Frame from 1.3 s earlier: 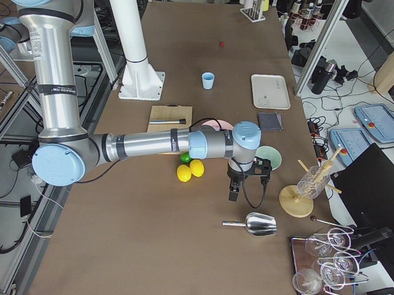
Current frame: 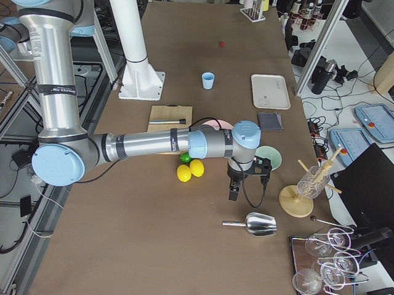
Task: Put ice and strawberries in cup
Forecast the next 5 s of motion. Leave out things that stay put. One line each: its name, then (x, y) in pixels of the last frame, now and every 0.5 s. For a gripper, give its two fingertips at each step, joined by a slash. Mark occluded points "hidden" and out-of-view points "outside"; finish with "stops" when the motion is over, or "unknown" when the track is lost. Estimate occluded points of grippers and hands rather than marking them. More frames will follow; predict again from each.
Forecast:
black two-finger gripper: (233, 200)/(233, 194) (233, 200)/(233, 193) (233, 200)/(233, 193) (233, 199)/(233, 192) (233, 199)/(234, 192) (233, 199)/(234, 192) (233, 199)/(234, 192) (234, 198)/(235, 191) (235, 196)/(235, 190) (236, 195)/(236, 188) (233, 181)/(234, 175)

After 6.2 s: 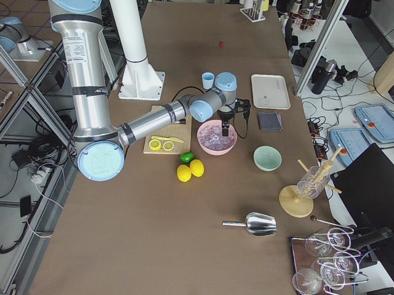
clear ice cube: (217, 141) (217, 141) (217, 141) (217, 141) (217, 141) (216, 138) (216, 136) (217, 130) (222, 112) (218, 96) (215, 80)
black two-finger gripper: (225, 136)/(225, 131) (220, 137)/(220, 132) (219, 140)/(219, 135) (217, 142)/(217, 137) (217, 142)/(217, 138) (216, 140)/(216, 136) (216, 138)/(216, 134) (217, 132)/(217, 128) (222, 114)/(222, 110) (218, 98)/(218, 95) (214, 82)/(215, 79)

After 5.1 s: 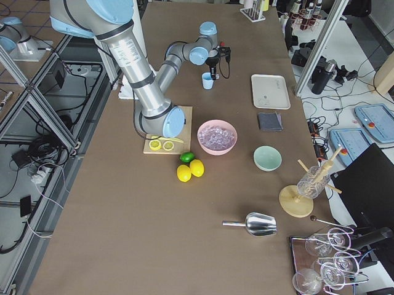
clear ice cube: (214, 78) (212, 77) (209, 75) (207, 74) hidden hidden hidden hidden hidden hidden hidden
black two-finger gripper: (214, 79)/(214, 77) (211, 78)/(211, 75) (208, 76)/(209, 73) (207, 75)/(207, 72) (210, 77)/(209, 74) (217, 95)/(217, 92) (223, 113)/(226, 109) (226, 125)/(228, 121) (226, 134)/(229, 130) (225, 141)/(228, 138) (223, 145)/(226, 141)

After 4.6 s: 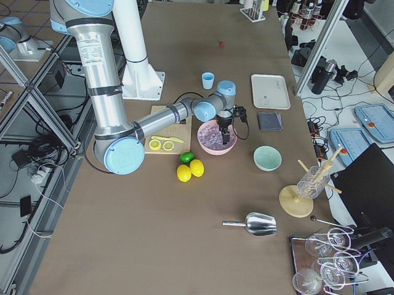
clear ice cube: (219, 143) (219, 143) (219, 143) (219, 143) (219, 143) (220, 137) (222, 125) (224, 113) (223, 100) (216, 89) (209, 77)
black two-finger gripper: (225, 144)/(228, 140) (223, 145)/(226, 142) (219, 145)/(222, 142) (219, 145)/(222, 141) (218, 145)/(221, 141) (219, 138)/(221, 135) (221, 126)/(224, 123) (222, 114)/(226, 111) (221, 102)/(224, 99) (214, 89)/(217, 87) (208, 77)/(210, 75)

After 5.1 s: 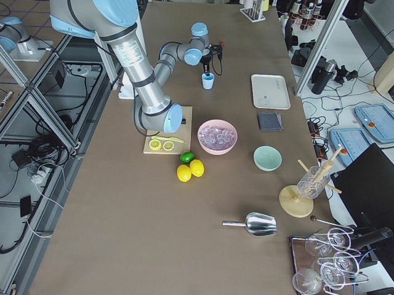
black two-finger gripper: (207, 76)/(209, 74) (207, 76)/(209, 74) (208, 76)/(210, 73) (211, 83)/(213, 80) (218, 99)/(220, 96) (224, 115)/(227, 112) (225, 126)/(227, 122) (222, 133)/(225, 129) (219, 140)/(222, 136) stops

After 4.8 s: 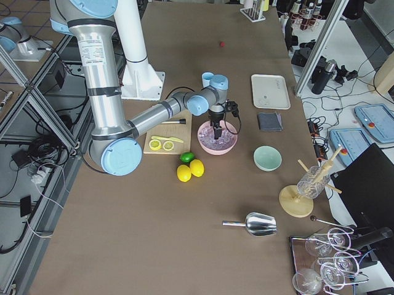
clear ice cube: (217, 141) (217, 141) (217, 141) (217, 141) (219, 137) (223, 131) (223, 118) (219, 96) (215, 76) (211, 76) (208, 76)
black two-finger gripper: (216, 140)/(220, 136) (216, 141)/(219, 138) (216, 142)/(219, 139) (216, 142)/(219, 139) (218, 139)/(221, 135) (221, 132)/(224, 128) (221, 120)/(225, 116) (218, 97)/(220, 94) (214, 77)/(216, 74) (210, 77)/(212, 74) (207, 77)/(209, 74)

